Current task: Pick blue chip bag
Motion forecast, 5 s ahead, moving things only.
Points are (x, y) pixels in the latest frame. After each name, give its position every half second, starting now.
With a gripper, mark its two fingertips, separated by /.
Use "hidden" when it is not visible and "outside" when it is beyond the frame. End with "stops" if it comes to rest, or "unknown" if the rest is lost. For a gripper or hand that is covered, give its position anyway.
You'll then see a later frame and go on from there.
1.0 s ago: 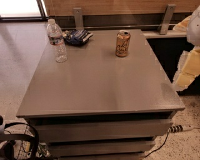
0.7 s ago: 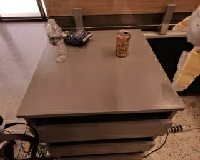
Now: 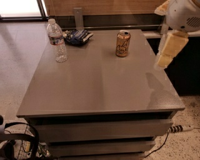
robot gripper: (159, 68)/(156, 12) (130, 52)/(128, 0) (111, 47)/(112, 0) (105, 44)/(105, 0) (99, 41)/(97, 0) (92, 43)/(90, 5) (87, 46)/(85, 11) (83, 49)/(81, 16) (80, 51)/(78, 19) (79, 45)/(78, 28) (78, 41)/(78, 33)

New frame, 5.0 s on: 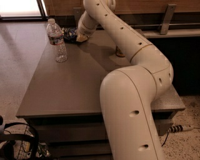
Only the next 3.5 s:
blue chip bag: (75, 35) (75, 35) (75, 34) (74, 30) (73, 23) (72, 16) (72, 11) (73, 6)
clear plastic water bottle: (57, 42) (57, 42) (57, 42) (57, 43) (56, 48) (55, 52) (54, 62) (53, 73)
robot gripper: (78, 41)/(78, 33) (78, 41)/(78, 34) (78, 36)/(77, 29) (78, 27)/(77, 21) (78, 17)/(77, 12) (78, 6)/(77, 3) (78, 2)/(78, 0) (79, 0)/(78, 0)

